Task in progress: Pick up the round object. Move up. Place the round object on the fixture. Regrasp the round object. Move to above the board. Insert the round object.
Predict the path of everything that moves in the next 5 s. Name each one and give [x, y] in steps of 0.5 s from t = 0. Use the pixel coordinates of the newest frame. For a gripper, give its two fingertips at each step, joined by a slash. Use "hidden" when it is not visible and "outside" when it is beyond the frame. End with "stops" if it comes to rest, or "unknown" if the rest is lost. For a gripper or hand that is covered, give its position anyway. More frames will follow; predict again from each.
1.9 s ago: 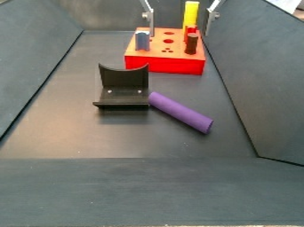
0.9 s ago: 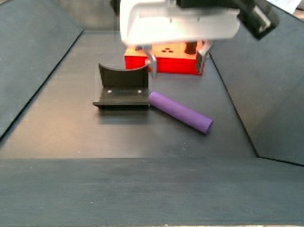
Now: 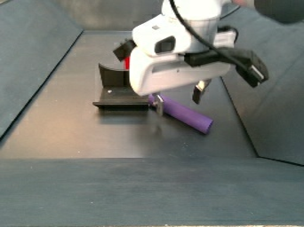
purple cylinder: [181, 112] [182, 112] [184, 111] [185, 111] [187, 105] [189, 95] [191, 80] [195, 59] [193, 39] [179, 28] [161, 25]
gripper: [162, 112]/[193, 103] [167, 120]/[197, 110] [177, 117]/[190, 113] [177, 116]/[191, 111] [179, 115]/[192, 111] [180, 101]/[194, 96] [180, 86]/[195, 82] [183, 67]/[200, 64] [187, 45]/[205, 42] [167, 34]/[185, 34] [151, 30]/[168, 30]

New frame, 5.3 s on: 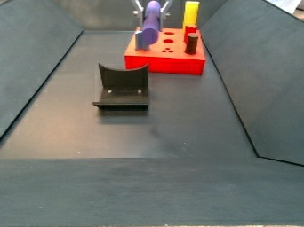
purple cylinder: [152, 23] [139, 21] [127, 18] [123, 26] [125, 39] [124, 62] [123, 69] stops
gripper: [143, 28]/[160, 29] [128, 23]/[146, 25] [117, 21]/[135, 23] [113, 20]/[131, 21] [116, 40]/[133, 40] [115, 67]/[131, 67] [106, 77]/[139, 77] [101, 58]/[137, 58] [96, 32]/[136, 31] outside outside

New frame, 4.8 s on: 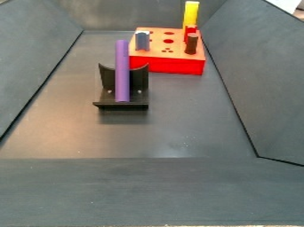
purple cylinder: [122, 71] [122, 71] [122, 71] [122, 71] [122, 71] [122, 71] [122, 71] [122, 71] [123, 71] [120, 52] [117, 26]
gripper: outside outside outside outside outside outside [101, 16]/[139, 14] [104, 44]/[139, 42] [116, 58]/[130, 58] [112, 38]/[129, 38] [109, 5]/[129, 6]

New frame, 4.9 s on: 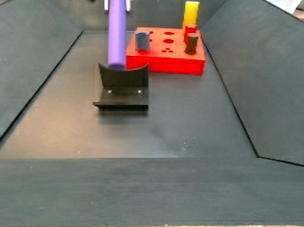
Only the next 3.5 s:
purple cylinder: [117, 31] [115, 5] [123, 0] hidden hidden hidden [169, 0] [170, 3]
gripper: [110, 12]/[129, 13] outside outside outside outside outside outside outside

